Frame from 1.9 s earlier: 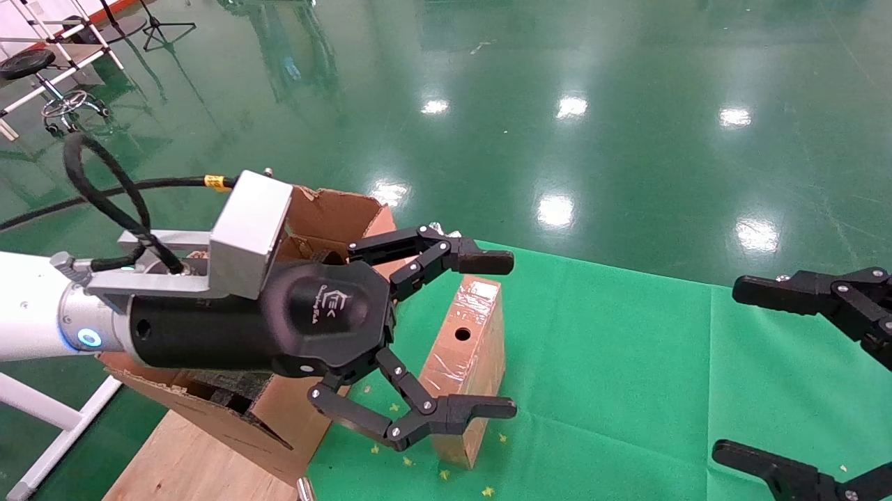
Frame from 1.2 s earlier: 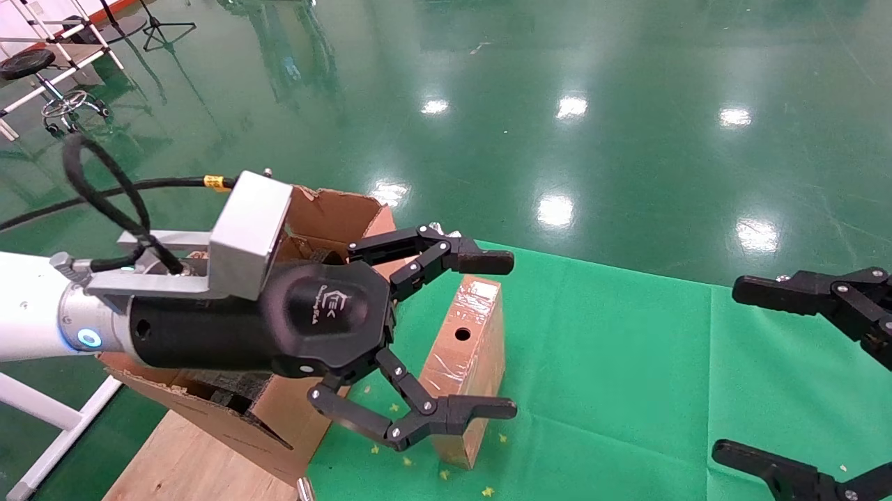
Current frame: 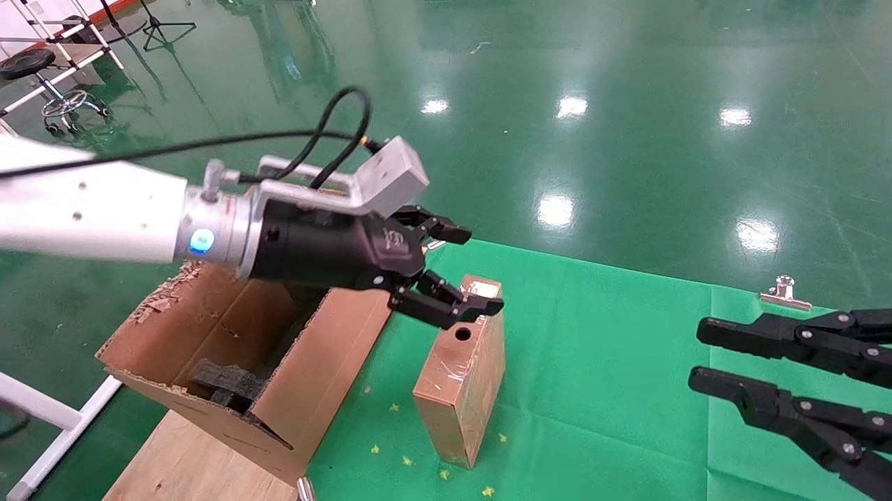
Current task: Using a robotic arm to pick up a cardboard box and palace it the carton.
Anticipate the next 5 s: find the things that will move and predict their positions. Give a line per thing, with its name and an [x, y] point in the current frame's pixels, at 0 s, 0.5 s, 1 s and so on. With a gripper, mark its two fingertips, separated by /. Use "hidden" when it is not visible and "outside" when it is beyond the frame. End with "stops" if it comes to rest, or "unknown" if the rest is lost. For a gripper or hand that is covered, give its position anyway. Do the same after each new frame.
small brown cardboard box: [461, 369] [461, 369] [461, 369] [461, 369] [461, 369] [460, 369] [460, 347] [348, 174] [258, 206] [214, 269] [222, 285]
robot's left gripper: [497, 315]/[477, 254] [493, 318]/[460, 272] [502, 335]/[460, 294] [500, 366]/[458, 324] [499, 367]/[458, 325] [497, 363]/[464, 330] [486, 319]/[471, 302] [357, 141]/[348, 130] [243, 195]/[235, 187] [219, 230]/[212, 225] [223, 249]/[215, 244]
robot's right gripper: [831, 430]/[836, 373] [827, 406]/[828, 392] [827, 403]/[828, 395] [827, 403]/[828, 395] [828, 407]/[829, 391] [833, 434]/[838, 369] [855, 478]/[862, 346] [873, 500]/[879, 337] stops

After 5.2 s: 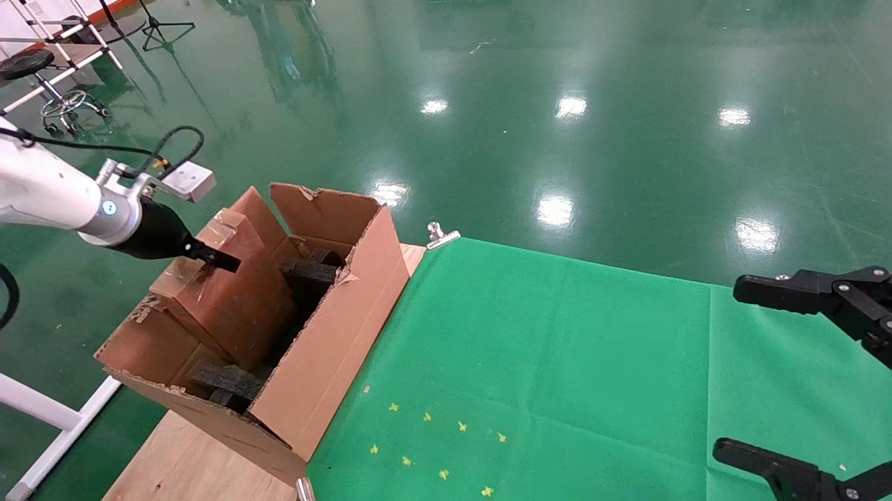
small brown cardboard box: [227, 289] [231, 312] [236, 324] [249, 329] [262, 334] [274, 348] stops
robot's left gripper: [227, 258]/[219, 253] [233, 286]/[225, 282] [240, 304]/[233, 299] [242, 306]/[231, 299] [258, 286]/[235, 273] [293, 238]/[264, 216] [294, 238]/[263, 213] [329, 238]/[300, 211] [394, 243]/[369, 207] [449, 265]/[430, 213] [494, 327]/[484, 240]

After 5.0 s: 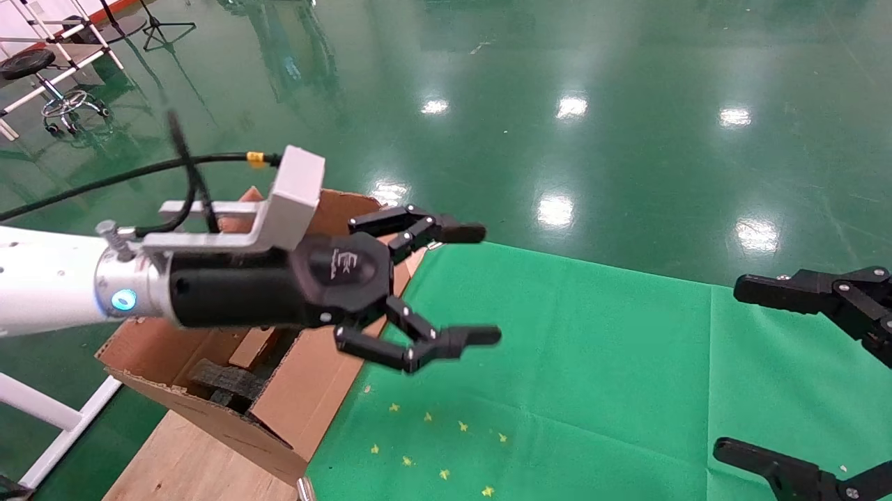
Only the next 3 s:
robot's left gripper: [494, 327]/[484, 240] [509, 413]/[511, 283] [508, 404]/[509, 279] [508, 399]/[508, 276] stops

